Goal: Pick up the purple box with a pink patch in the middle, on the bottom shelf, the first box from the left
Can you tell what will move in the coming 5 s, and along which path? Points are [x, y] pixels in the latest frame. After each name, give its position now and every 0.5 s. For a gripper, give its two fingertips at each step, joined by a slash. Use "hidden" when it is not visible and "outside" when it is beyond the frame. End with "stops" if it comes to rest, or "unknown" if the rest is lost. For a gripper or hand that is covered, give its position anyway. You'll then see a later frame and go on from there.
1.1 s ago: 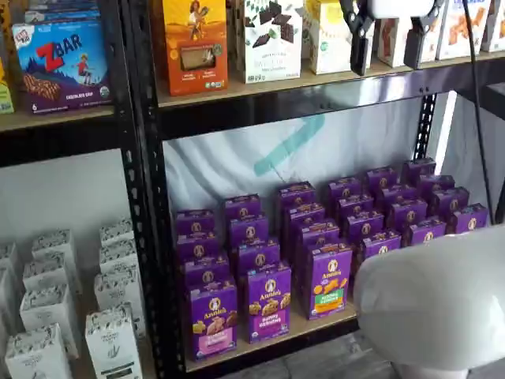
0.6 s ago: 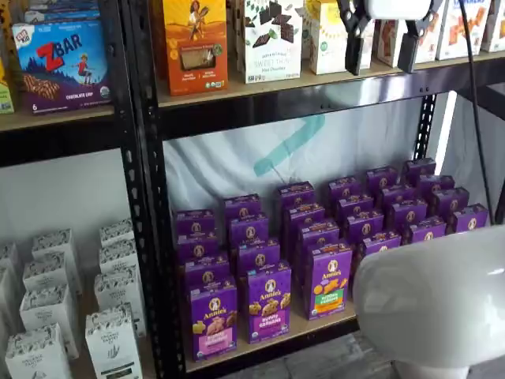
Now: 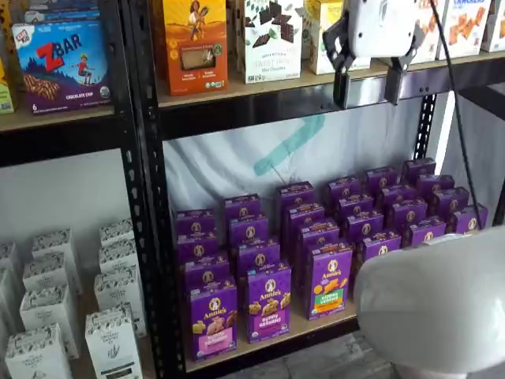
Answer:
black two-finger gripper: [342, 108]/[392, 104] [328, 140]/[376, 135] [314, 173]/[360, 166] [304, 204]/[348, 197] [300, 236]/[342, 228] [296, 262]/[335, 253] [290, 278]/[327, 268] [280, 279]/[316, 270] [266, 284]/[302, 276] [245, 293]/[282, 284] [232, 295]/[266, 286]

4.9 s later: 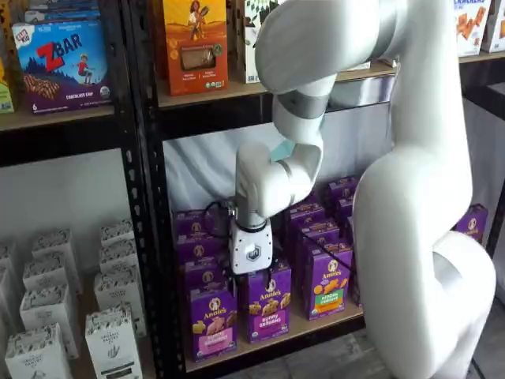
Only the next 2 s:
black two-finger gripper: [234, 296]/[267, 287] [224, 291]/[259, 283] [225, 287]/[258, 280] [225, 286]/[257, 279] [222, 283]/[254, 276]

